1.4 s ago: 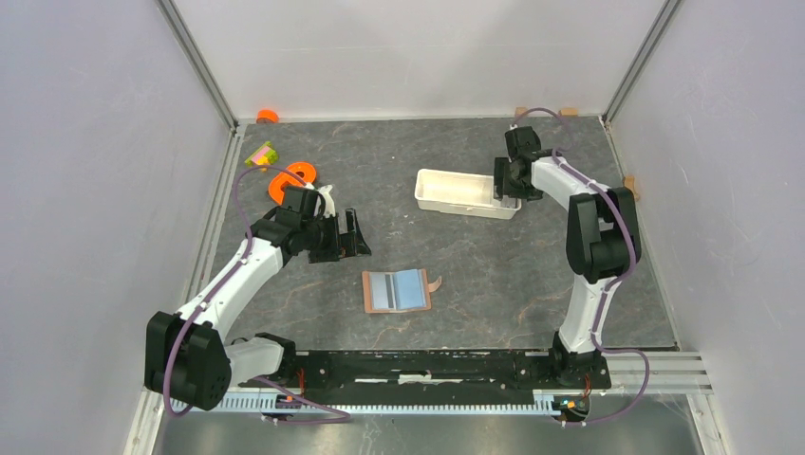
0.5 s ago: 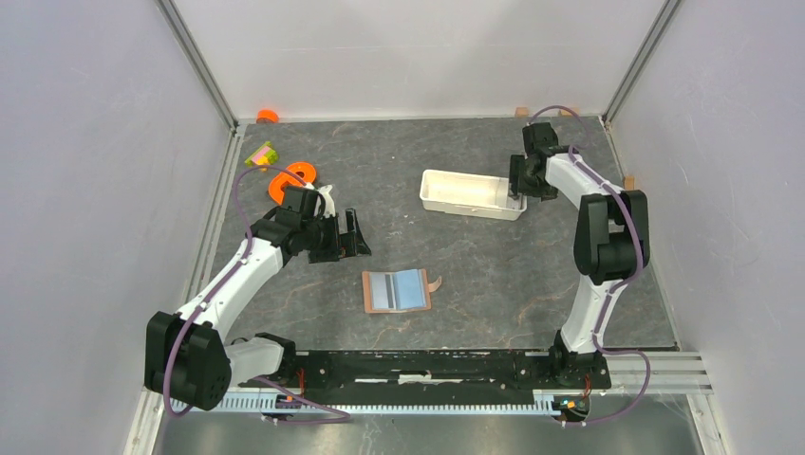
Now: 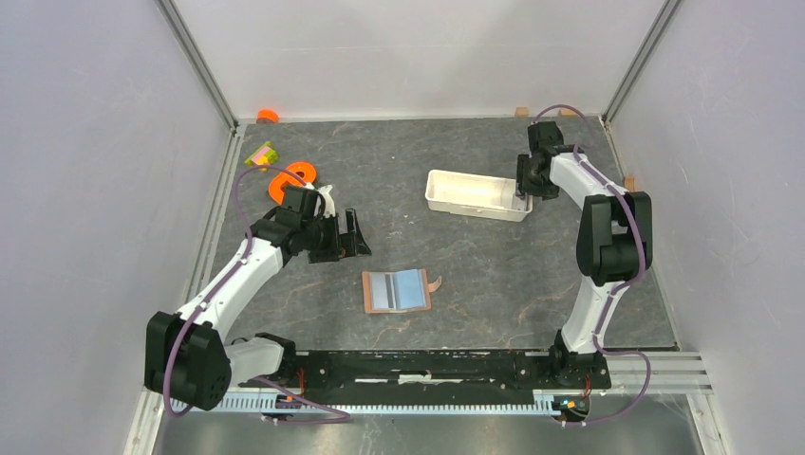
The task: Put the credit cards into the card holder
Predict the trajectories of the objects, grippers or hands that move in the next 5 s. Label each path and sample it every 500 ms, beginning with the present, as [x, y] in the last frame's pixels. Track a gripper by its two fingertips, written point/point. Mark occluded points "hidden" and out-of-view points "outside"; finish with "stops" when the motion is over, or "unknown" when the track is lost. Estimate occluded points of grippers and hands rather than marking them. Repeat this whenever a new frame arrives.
silver patterned credit card: [521, 201] [521, 201] [521, 200] [521, 200] [521, 202] [522, 203] [522, 203] [525, 202] [529, 198] [524, 197] [478, 241]
robot's left gripper: [341, 257]/[369, 252] [358, 212]/[384, 205] [411, 188]/[438, 184] [412, 189]/[430, 188] [423, 191]/[428, 191] [426, 189]/[426, 189] [426, 188]/[426, 188] [425, 189]/[425, 189] [424, 189]/[424, 189] [411, 190]/[424, 192] [382, 188]/[413, 193]
robot's right gripper: [525, 196]/[544, 197] [520, 193]/[543, 194] [513, 201]/[537, 204] [521, 200]/[544, 205] [518, 201]/[541, 206] [521, 202]/[540, 207] [527, 200]/[534, 202] [529, 199]/[531, 199] [534, 194]/[534, 194] [535, 179]/[535, 179] [485, 213]/[485, 213]

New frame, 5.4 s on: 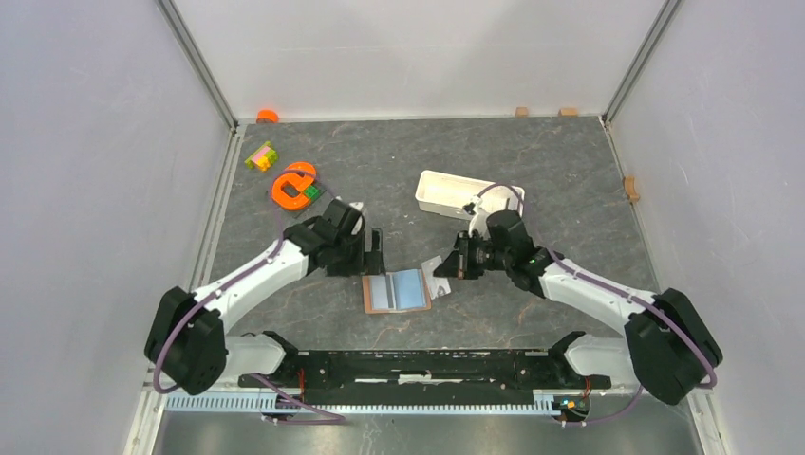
brown card holder with blue sleeves: [398, 290] [398, 290] [397, 290] [395, 292] [396, 292] [396, 292] [396, 292] [403, 290] [412, 289] stops
silver patterned credit card: [435, 278] [415, 291] [409, 293] [403, 294] [400, 294] [398, 294] [395, 295] [400, 294] [410, 293] stops
robot's left gripper: [352, 272]/[383, 270] [355, 291]/[377, 284] [359, 296]/[370, 292] [360, 296]/[369, 293] [363, 293]/[369, 291] [363, 292]/[369, 290] [363, 292]/[369, 290] [365, 291]/[369, 290] [366, 291]/[370, 289] [368, 288]/[376, 286] [377, 294]/[381, 292]
robot's right gripper: [435, 272]/[435, 272] [411, 286]/[411, 286] [407, 289]/[407, 289] [401, 290]/[401, 290] [398, 288]/[398, 288] [397, 285]/[397, 285] [396, 283]/[396, 283] [391, 283]/[398, 283] [396, 286]/[415, 280] [404, 279]/[426, 270] [405, 288]/[423, 281]

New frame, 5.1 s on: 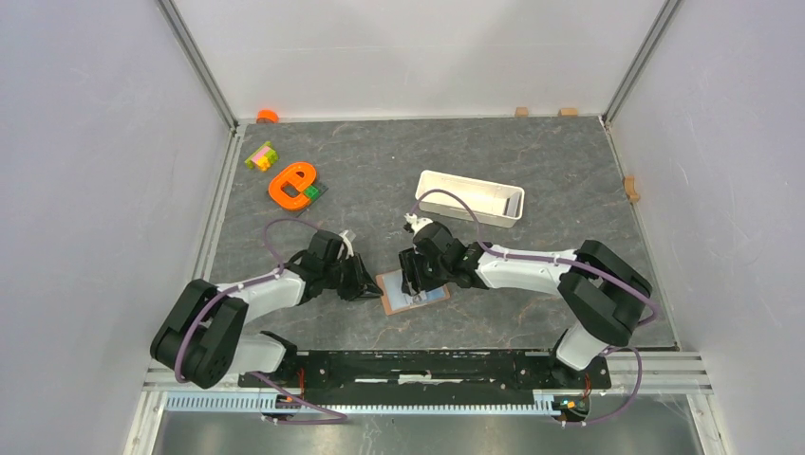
silver credit card with black stripe: [512, 205] [512, 205] [512, 205] hidden [512, 205] [511, 205] [512, 205] [514, 205] [516, 205] [520, 195] [505, 187]
robot's left gripper: [379, 294]/[382, 293] [383, 293]/[383, 293] [365, 282]/[385, 273] [389, 213]/[413, 206] [402, 188]/[426, 184] [411, 199]/[421, 198] [414, 199]/[421, 199] [416, 199]/[422, 199] [416, 199]/[422, 199] [408, 199]/[424, 199] [393, 169]/[421, 168]
robot's right gripper: [403, 289]/[420, 282] [395, 295]/[408, 290] [405, 266]/[430, 255] [488, 202]/[520, 200] [496, 200]/[524, 203] [506, 202]/[532, 207] [516, 203]/[539, 208] [521, 202]/[532, 204] [525, 200]/[525, 200] [529, 189]/[529, 189] [513, 183]/[513, 183]

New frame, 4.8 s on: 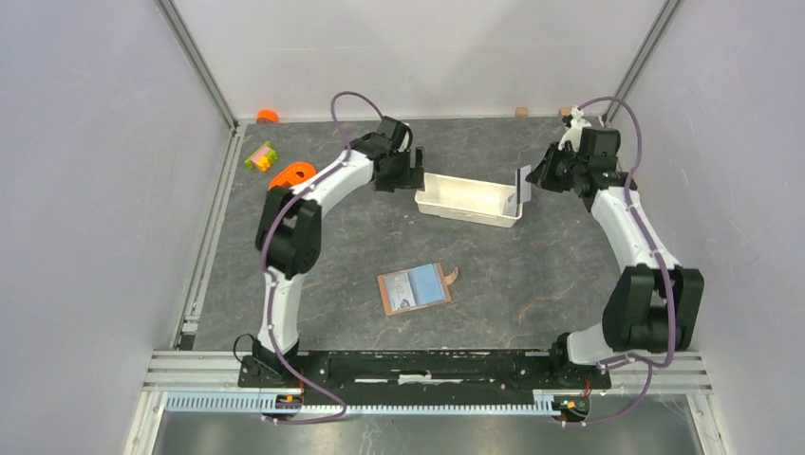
silver credit card with black stripe: [523, 185] [482, 189] [449, 196] [430, 234] [412, 281] [406, 297] [406, 294] stops
robot's left gripper: [395, 190]/[423, 188] [418, 176]/[437, 176] [437, 200]/[442, 202] [437, 217]/[437, 217] [411, 285]/[411, 285] [403, 300]/[403, 300] [404, 293]/[404, 293] stops
robot's right gripper: [529, 177]/[529, 177] [473, 192]/[473, 192] [458, 186]/[458, 186] [450, 203]/[461, 195] [453, 280]/[474, 273] [449, 277]/[464, 272] [461, 271]/[461, 271] stops

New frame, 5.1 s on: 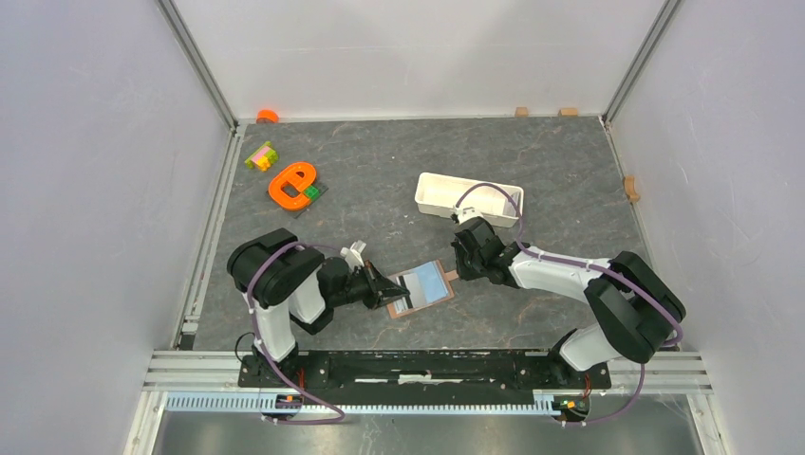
silver credit card with black stripe: [411, 290] [411, 289] [416, 287] [421, 285] stops
robot's left gripper: [409, 290]/[409, 290] [409, 288]/[409, 288] [409, 287]/[409, 287] [417, 286]/[417, 286] [415, 282]/[419, 279] [398, 284]/[410, 279] [412, 284]/[425, 278] [418, 282]/[432, 277] [407, 280]/[427, 273] [370, 296]/[386, 288] [372, 298]/[385, 293]
robot's right gripper: [460, 269]/[460, 269] [460, 269]/[460, 269] [460, 269]/[460, 269] [459, 270]/[459, 270] [461, 270]/[461, 270] [462, 271]/[462, 271] [462, 271]/[462, 271] [462, 272]/[462, 272] [457, 273]/[469, 269] [440, 284]/[445, 282] [440, 288]/[444, 287]

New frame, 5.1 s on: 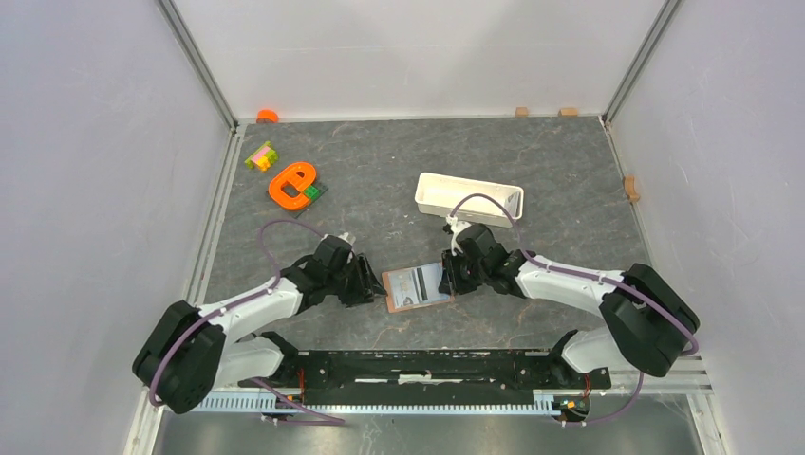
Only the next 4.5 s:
silver credit card with black stripe: [426, 283] [424, 281] [421, 279] [417, 274] [413, 276] [407, 278] stops
robot's left gripper: [374, 298]/[386, 293] [380, 298]/[389, 294] [383, 298]/[390, 294] [385, 297]/[391, 295] [369, 296]/[385, 289] [365, 260]/[387, 253] [424, 258]/[446, 258] [432, 265]/[454, 265] [413, 247]/[438, 245] [401, 187]/[429, 184]
robot's right gripper: [440, 289]/[444, 288] [436, 292]/[439, 291] [430, 287]/[433, 286] [417, 283]/[422, 282] [396, 287]/[409, 281] [437, 232]/[462, 224] [489, 225]/[520, 221] [501, 221]/[533, 219] [507, 212]/[537, 212] [501, 200]/[529, 202]

